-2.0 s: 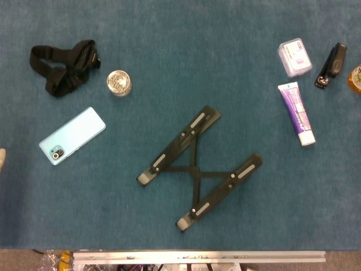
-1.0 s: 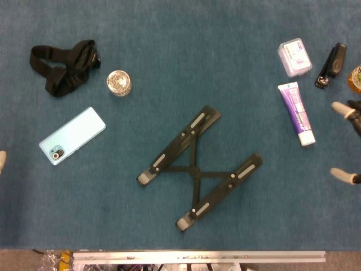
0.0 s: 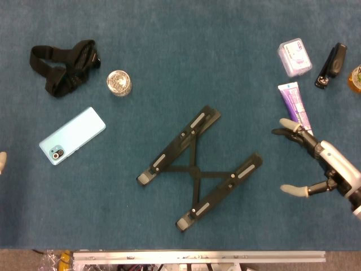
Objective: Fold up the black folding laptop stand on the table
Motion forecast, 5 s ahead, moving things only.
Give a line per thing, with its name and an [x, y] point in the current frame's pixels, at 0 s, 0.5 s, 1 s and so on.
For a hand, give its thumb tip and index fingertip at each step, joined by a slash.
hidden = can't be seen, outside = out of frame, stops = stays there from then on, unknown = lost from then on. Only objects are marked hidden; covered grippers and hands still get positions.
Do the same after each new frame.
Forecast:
black folding laptop stand: [199, 168] [199, 168] [199, 168] [198, 169] [195, 172] stops
right robot hand: [281, 187]/[280, 121] [263, 196]/[261, 133] [255, 202]/[250, 137] [247, 207]/[240, 141] [228, 221]/[215, 152] [199, 237]/[180, 164] [177, 248]/[155, 174] [174, 255]/[149, 182] [184, 254]/[155, 183] [187, 255]/[157, 185] [186, 255]/[152, 190]

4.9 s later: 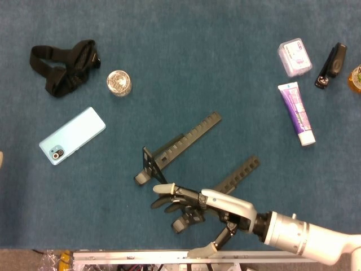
right robot hand: [188, 254]/[153, 189] [181, 259]/[144, 195] [176, 268]/[137, 203] [179, 260]/[142, 194] [198, 251]/[163, 187] [204, 252]/[170, 192] [203, 255]/[171, 197] [211, 248]/[179, 188] [211, 244]/[181, 200] [212, 238]/[184, 202] [212, 240]/[184, 206]

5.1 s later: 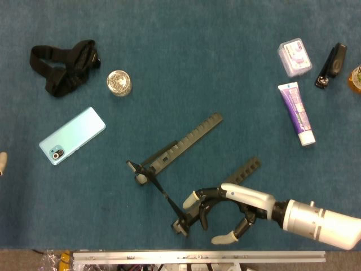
right robot hand: [212, 241]/[184, 207] [211, 241]/[183, 207] [207, 243]/[180, 210] [202, 244]/[177, 212] [202, 246]/[176, 214] [205, 247]/[180, 215] [209, 234]/[184, 200] [199, 195]/[179, 136] [173, 188]/[156, 132] [160, 192]/[144, 139] [156, 193]/[141, 142]

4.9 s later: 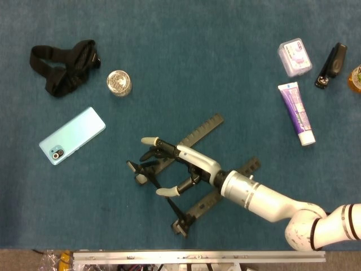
left robot hand: outside outside outside outside [5, 161]/[4, 114] [29, 165]/[26, 118] [54, 180]/[62, 128] [102, 187]/[108, 135] [139, 183]/[147, 132] [160, 162]/[168, 112] [155, 161]/[165, 111]
right robot hand: [156, 192]/[142, 141] [153, 198]/[136, 147] [165, 191]/[148, 137] [177, 190]/[156, 134] [211, 168]/[190, 107] [255, 154]/[237, 94] [283, 136]/[274, 68] [284, 133]/[278, 64] [288, 126]/[287, 56] [294, 124]/[297, 53] [297, 126]/[298, 54]

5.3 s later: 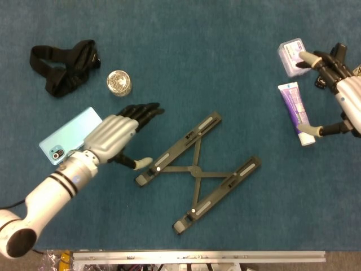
black folding laptop stand: [197, 172] [197, 172] [197, 172] [197, 172] [197, 172] [190, 166] [183, 160] stops
left robot hand: [152, 160]/[164, 110] [120, 159]/[134, 110] [105, 156]/[118, 107] [102, 158]/[114, 109] [95, 155]/[106, 106] [92, 153]/[103, 104] [101, 151]/[120, 107] [125, 152]/[151, 115] [146, 152]/[177, 120] [141, 146]/[173, 115] [136, 143]/[167, 111]
right robot hand: [298, 126]/[300, 54] [289, 156]/[272, 94] [269, 185]/[237, 139] [260, 190]/[225, 151] [247, 182]/[214, 145] [237, 166]/[207, 126] [228, 154]/[199, 113] [228, 158]/[198, 117] [229, 165]/[197, 126] [226, 169]/[191, 133] [223, 170]/[188, 134]

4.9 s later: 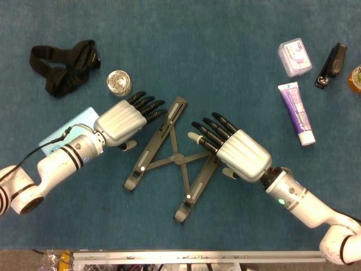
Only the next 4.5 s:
black folding laptop stand: [181, 159] [181, 159] [179, 159] [176, 158] [174, 157] [170, 157] [167, 156] stops
left robot hand: [136, 143]/[166, 111] [137, 145]/[167, 112] [138, 147]/[168, 114] [140, 149]/[170, 116] [140, 151]/[170, 118] [141, 153]/[168, 120] [139, 150]/[166, 116] [128, 136]/[150, 96] [92, 120]/[96, 75] [60, 115]/[53, 66]
right robot hand: [223, 171]/[188, 134] [221, 170]/[187, 134] [215, 168]/[181, 133] [210, 167]/[176, 131] [205, 165]/[171, 129] [196, 162]/[162, 125] [193, 159]/[159, 121] [204, 164]/[166, 125] [215, 171]/[172, 134] [210, 172]/[162, 143]

